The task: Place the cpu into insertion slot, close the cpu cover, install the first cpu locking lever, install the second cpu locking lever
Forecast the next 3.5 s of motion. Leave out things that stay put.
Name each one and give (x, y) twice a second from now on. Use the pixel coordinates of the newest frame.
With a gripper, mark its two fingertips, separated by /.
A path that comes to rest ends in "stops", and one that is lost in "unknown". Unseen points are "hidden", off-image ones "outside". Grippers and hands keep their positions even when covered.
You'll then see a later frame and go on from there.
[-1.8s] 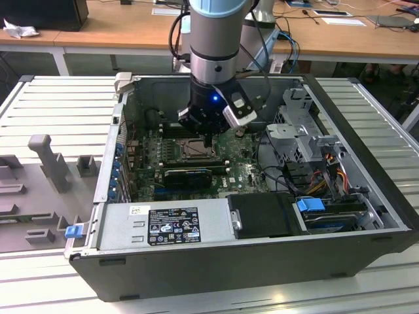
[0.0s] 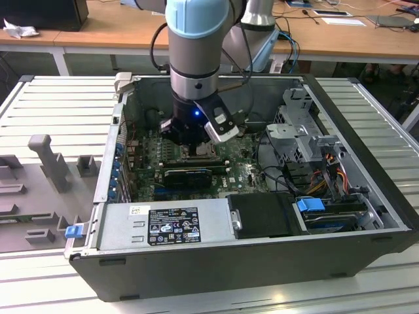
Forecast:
gripper: (192, 153)/(192, 153) (192, 158)/(192, 158) (190, 158)/(190, 158) (186, 159)/(186, 159) (182, 159)/(181, 159) stops

